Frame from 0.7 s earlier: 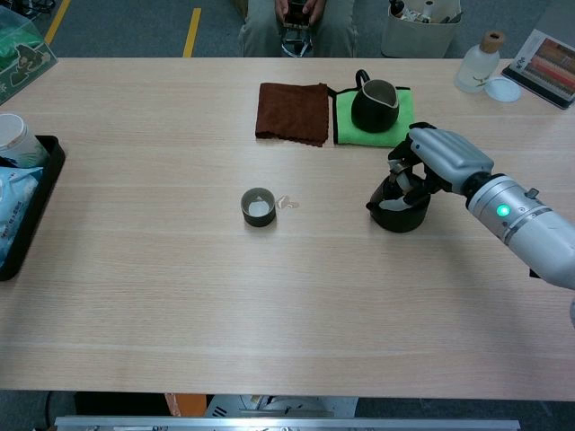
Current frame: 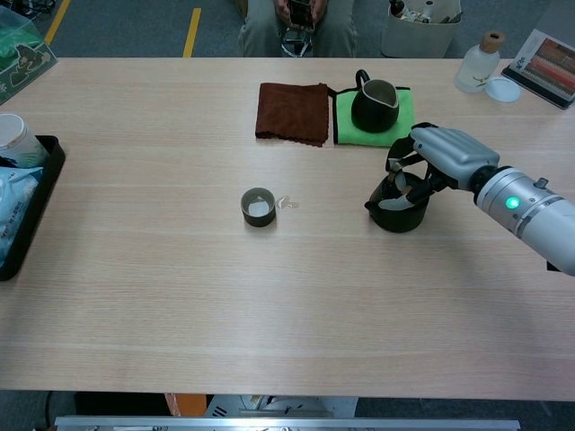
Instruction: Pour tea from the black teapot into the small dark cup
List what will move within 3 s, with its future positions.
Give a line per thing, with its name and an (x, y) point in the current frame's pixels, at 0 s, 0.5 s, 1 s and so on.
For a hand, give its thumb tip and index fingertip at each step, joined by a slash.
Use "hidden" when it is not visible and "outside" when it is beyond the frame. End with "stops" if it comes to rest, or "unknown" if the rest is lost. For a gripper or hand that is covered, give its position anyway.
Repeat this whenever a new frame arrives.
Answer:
black smartphone: (301, 13) (301, 18) (299, 27) (291, 43) (283, 48) (291, 35) (305, 25)
robot hand: (379, 206)/(403, 190) (386, 200)/(407, 183) (400, 196)/(390, 139) (443, 181)/(426, 86) (495, 167)/(484, 59) outside outside
human hand on the left: (289, 13)/(289, 24) (288, 16)/(289, 27) (286, 24)/(288, 35) (279, 40)/(280, 50) (279, 42)/(271, 57) (292, 22)/(283, 48) (300, 13)/(299, 41)
human hand on the right: (312, 4)/(314, 22) (312, 18)/(314, 29) (310, 28)/(312, 38) (302, 43)/(305, 53) (291, 53)/(297, 60) (296, 47)/(300, 54) (308, 35)/(307, 45)

